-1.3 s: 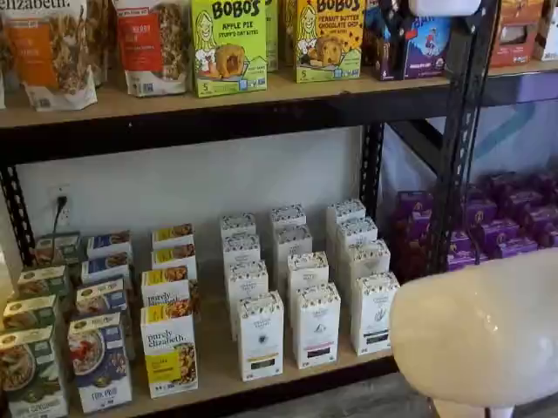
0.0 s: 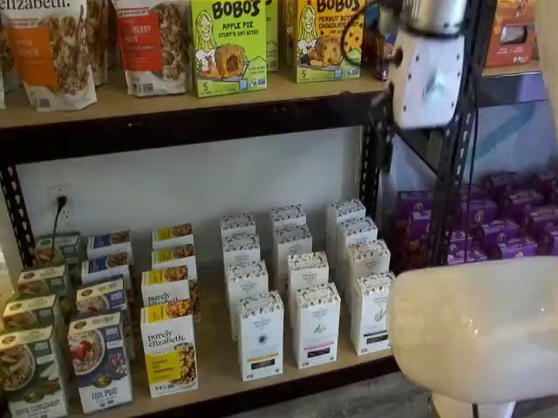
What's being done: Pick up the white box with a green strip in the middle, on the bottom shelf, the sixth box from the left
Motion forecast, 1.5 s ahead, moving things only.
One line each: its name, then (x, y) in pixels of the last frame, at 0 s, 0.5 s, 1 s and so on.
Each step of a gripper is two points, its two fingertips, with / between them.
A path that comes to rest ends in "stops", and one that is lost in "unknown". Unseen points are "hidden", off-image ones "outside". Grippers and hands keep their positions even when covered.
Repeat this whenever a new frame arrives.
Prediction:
black two-finger gripper: (385, 172)/(441, 173) (377, 246)/(426, 246) (367, 297)/(414, 296) (364, 316)/(409, 315)

